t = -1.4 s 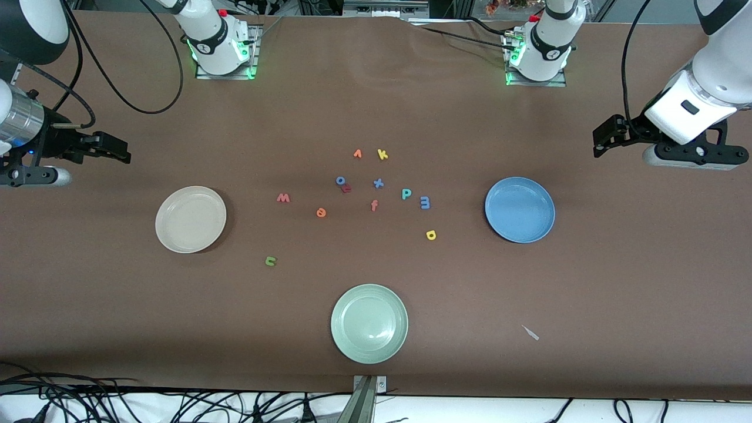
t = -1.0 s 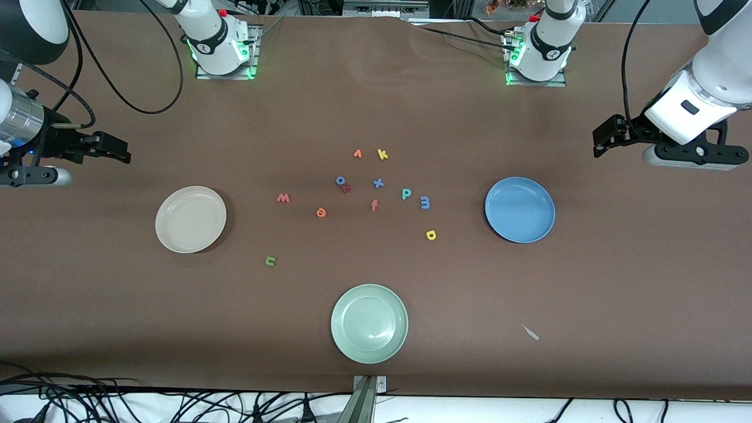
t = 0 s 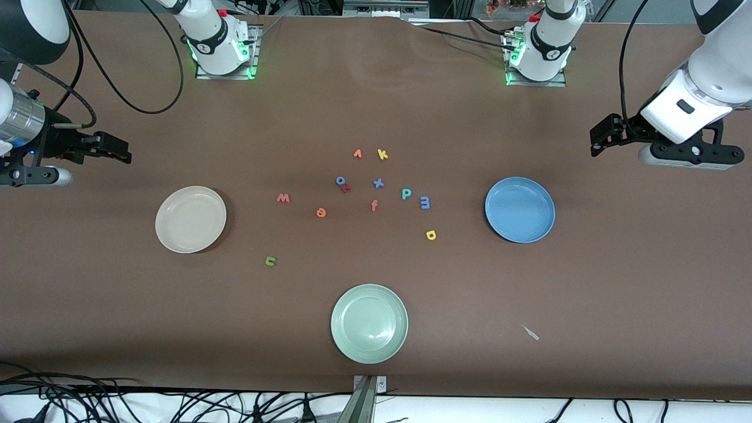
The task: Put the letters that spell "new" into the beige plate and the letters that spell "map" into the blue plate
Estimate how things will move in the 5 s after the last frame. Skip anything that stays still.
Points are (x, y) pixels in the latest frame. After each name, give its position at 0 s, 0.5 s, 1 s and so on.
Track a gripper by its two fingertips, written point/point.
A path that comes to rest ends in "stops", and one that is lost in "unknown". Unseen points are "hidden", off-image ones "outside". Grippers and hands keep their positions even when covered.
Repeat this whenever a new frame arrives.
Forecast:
robot's left gripper: (592, 152)/(639, 156) (589, 151)/(636, 154) (586, 150)/(633, 154) (514, 168)/(556, 170) (440, 175)/(476, 174) (414, 195)/(446, 195) (407, 200)/(437, 200) (414, 202)/(432, 202) (421, 206)/(429, 205) (449, 205)/(458, 205) (504, 213)/(513, 214)
robot's right gripper: (85, 160)/(128, 160) (105, 178)/(147, 175) (182, 217)/(220, 210) (222, 241)/(256, 241) (248, 249)/(278, 256) (257, 254)/(286, 262) (259, 256)/(284, 263) (263, 259)/(281, 264) (265, 260)/(278, 263) (267, 261)/(275, 263) (261, 254)/(270, 256)

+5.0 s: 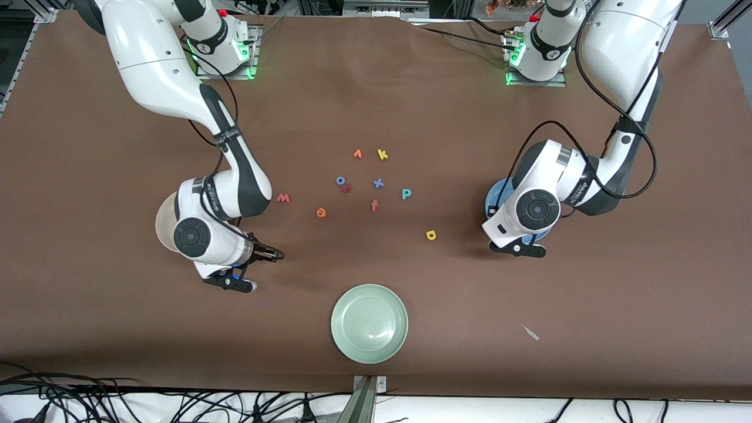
red letter w: (283, 197) (283, 197) (283, 197) (283, 197) (283, 197) (283, 197) (283, 197) (283, 197) hidden hidden (196, 222)
robot's left gripper: (505, 213)/(515, 214) (514, 211)/(524, 212) (483, 207)/(514, 213) (427, 190)/(459, 195) (392, 191)/(422, 193) (391, 191)/(418, 192) (401, 192)/(411, 192) (416, 199)/(426, 199) (484, 205)/(494, 206) (526, 202)/(536, 205) (532, 197)/(545, 201)
robot's right gripper: (261, 254)/(269, 256) (227, 238)/(236, 239) (205, 221)/(215, 220) (201, 210)/(228, 209) (238, 200)/(268, 202) (267, 195)/(295, 200) (271, 195)/(295, 199) (278, 197)/(290, 199) (275, 200)/(286, 203) (224, 210)/(237, 211) (183, 215)/(200, 215)

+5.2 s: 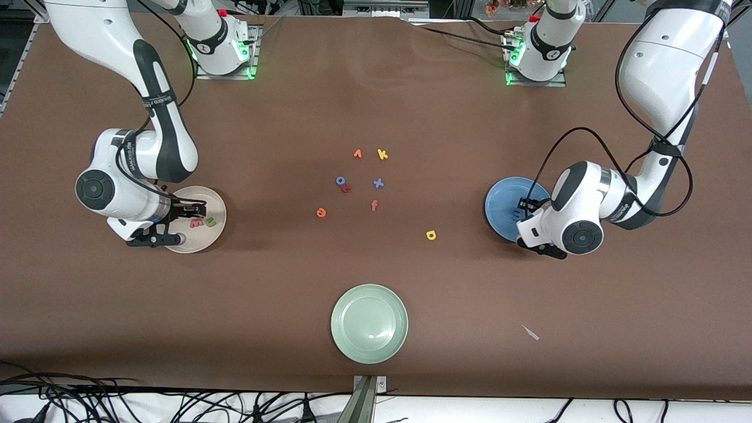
orange letter e: (321, 213) (321, 213) (321, 213) hidden (321, 213) (321, 213) hidden hidden hidden hidden (208, 234)
robot's left gripper: (526, 200)/(545, 205) (479, 209)/(511, 223) (433, 228)/(466, 230) (415, 231)/(442, 229) (419, 235)/(441, 232) (427, 235)/(436, 234) (453, 225)/(462, 224) (496, 205)/(506, 207) (497, 205)/(507, 208) (493, 210)/(526, 216) (518, 192)/(561, 196)
robot's right gripper: (179, 216)/(202, 215) (222, 213)/(253, 218) (273, 208)/(302, 218) (300, 205)/(327, 216) (306, 206)/(331, 218) (316, 210)/(327, 216) (319, 212)/(327, 216) (263, 216)/(272, 218) (201, 217)/(211, 217) (193, 222)/(205, 221) (183, 212)/(217, 210)

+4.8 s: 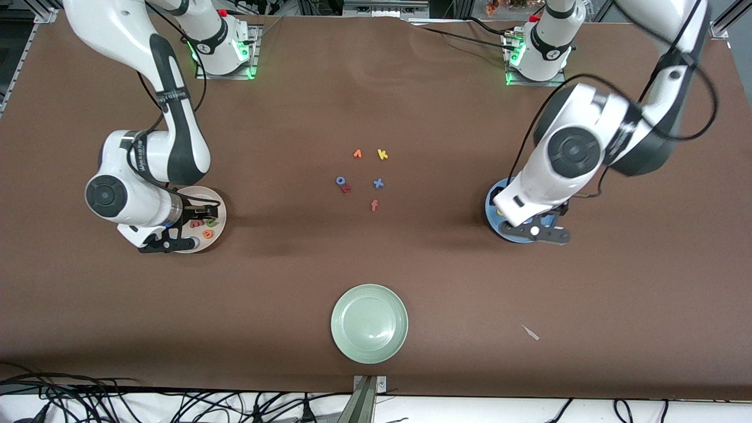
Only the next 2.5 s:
robot's left gripper: (502, 206)/(541, 211) (556, 182)/(602, 190) (598, 152)/(647, 158) (596, 150)/(644, 155) (611, 152)/(659, 156) (614, 152)/(662, 155)
robot's right gripper: (187, 218)/(212, 216) (182, 202)/(217, 200) (156, 189)/(196, 184) (94, 149)/(140, 145) stops

